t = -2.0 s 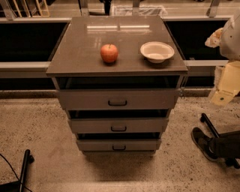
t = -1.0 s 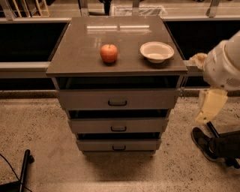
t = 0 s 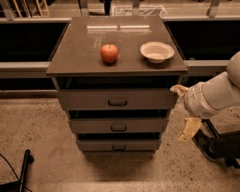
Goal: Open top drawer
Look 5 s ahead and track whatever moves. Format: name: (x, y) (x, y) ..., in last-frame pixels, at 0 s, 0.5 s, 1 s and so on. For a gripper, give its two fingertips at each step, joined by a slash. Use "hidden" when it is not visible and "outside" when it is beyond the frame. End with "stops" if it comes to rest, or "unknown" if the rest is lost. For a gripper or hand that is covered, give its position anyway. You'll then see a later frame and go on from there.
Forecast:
robot gripper with yellow fingers: (171, 89)/(179, 140) (160, 90)/(169, 139) (150, 93)/(157, 138) (149, 90)/(154, 132) (150, 85)/(153, 124) (150, 83)/(151, 119) (151, 83)/(151, 116) (149, 86)/(151, 117) (145, 89)/(151, 120) (145, 97)/(153, 127) (148, 97)/(159, 135)

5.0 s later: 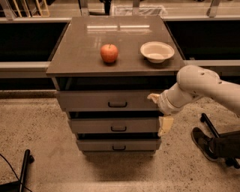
grey top drawer with black handle: (118, 78) (118, 78) (118, 78) (118, 78) (118, 79) (118, 80) (118, 82) stops
robot gripper with yellow fingers: (148, 97)/(159, 135) (151, 90)/(161, 130) (151, 83)/(158, 122) (150, 85)/(155, 121) (150, 88)/(153, 119) (150, 90)/(151, 116) (149, 93)/(151, 116) (148, 94)/(152, 118) (148, 90)/(154, 122) (149, 87)/(155, 124) (149, 92)/(155, 124)

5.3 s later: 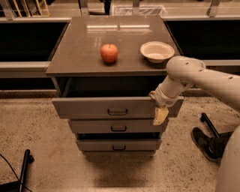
grey top drawer with black handle: (118, 84) (118, 90) (118, 96) (118, 97) (118, 97) (118, 97) (118, 97) (118, 97) (118, 97) (118, 101) (117, 107)
robot gripper with yellow fingers: (149, 95)/(154, 124) (150, 103)/(156, 129) (151, 112)/(160, 136) (153, 114)/(163, 138) (153, 110)/(162, 133) (152, 97)/(155, 108) (150, 92)/(152, 95) (149, 102)/(152, 105) (149, 113)/(152, 116) (147, 118)/(150, 121) (146, 124)/(149, 127)

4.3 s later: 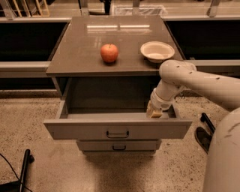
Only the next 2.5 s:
grey top drawer with black handle: (118, 99) (117, 105) (118, 110) (118, 115) (118, 119) (117, 120)
robot gripper with yellow fingers: (147, 116)/(150, 119) (146, 122)/(149, 125) (146, 128)/(149, 130) (148, 134)/(151, 137) (151, 141)/(155, 144) (158, 126)/(161, 130)

